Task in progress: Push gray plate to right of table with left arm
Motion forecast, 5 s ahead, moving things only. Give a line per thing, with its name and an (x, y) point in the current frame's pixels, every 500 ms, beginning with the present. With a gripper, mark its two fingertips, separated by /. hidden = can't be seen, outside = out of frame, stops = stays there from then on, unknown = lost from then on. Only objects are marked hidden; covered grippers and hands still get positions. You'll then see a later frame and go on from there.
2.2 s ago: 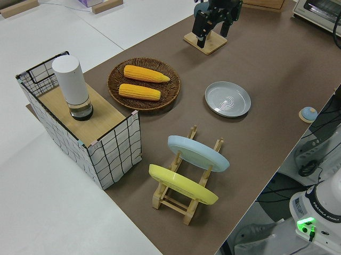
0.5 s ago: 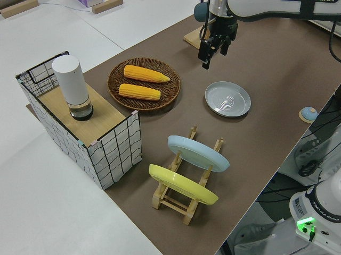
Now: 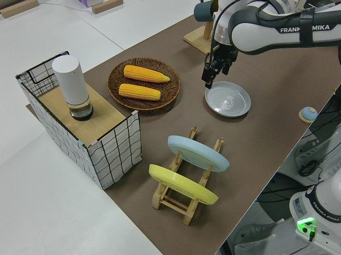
gray plate: (228, 99) (228, 99) (228, 99) (228, 99) (228, 99) (231, 99) (235, 97) (247, 87) (258, 78) (266, 71) (272, 65)
black robot gripper: (208, 88)/(225, 74) (212, 106)/(227, 92) (214, 113)/(228, 99) (216, 117)/(228, 104) (218, 121)/(228, 108) (220, 119)/(226, 111) (225, 114)/(228, 110) (238, 103)/(240, 99) (251, 92)/(253, 89) (260, 84)/(262, 81) (266, 78)/(268, 75)

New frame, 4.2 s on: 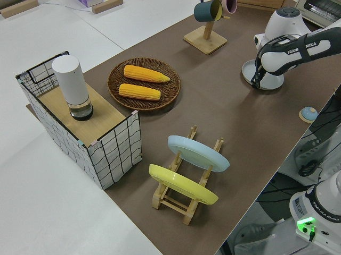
gray plate: (263, 74) (269, 69) (275, 63) (280, 58) (282, 55) (285, 53) stops
black robot gripper: (256, 88)/(258, 84) (262, 82)/(264, 78) (269, 75)/(271, 72) (274, 70)/(276, 67) (277, 68)/(280, 64) (280, 65)/(283, 61) (281, 64)/(285, 59) (280, 66)/(287, 57) (278, 66)/(288, 55) (268, 63)/(278, 51) (250, 62)/(263, 50)

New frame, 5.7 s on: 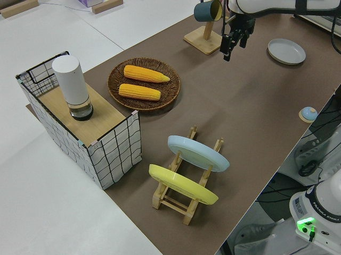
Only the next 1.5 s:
black robot gripper: (226, 61)/(242, 47) (217, 55)/(235, 42) (207, 49)/(228, 38) (200, 45)/(223, 35)

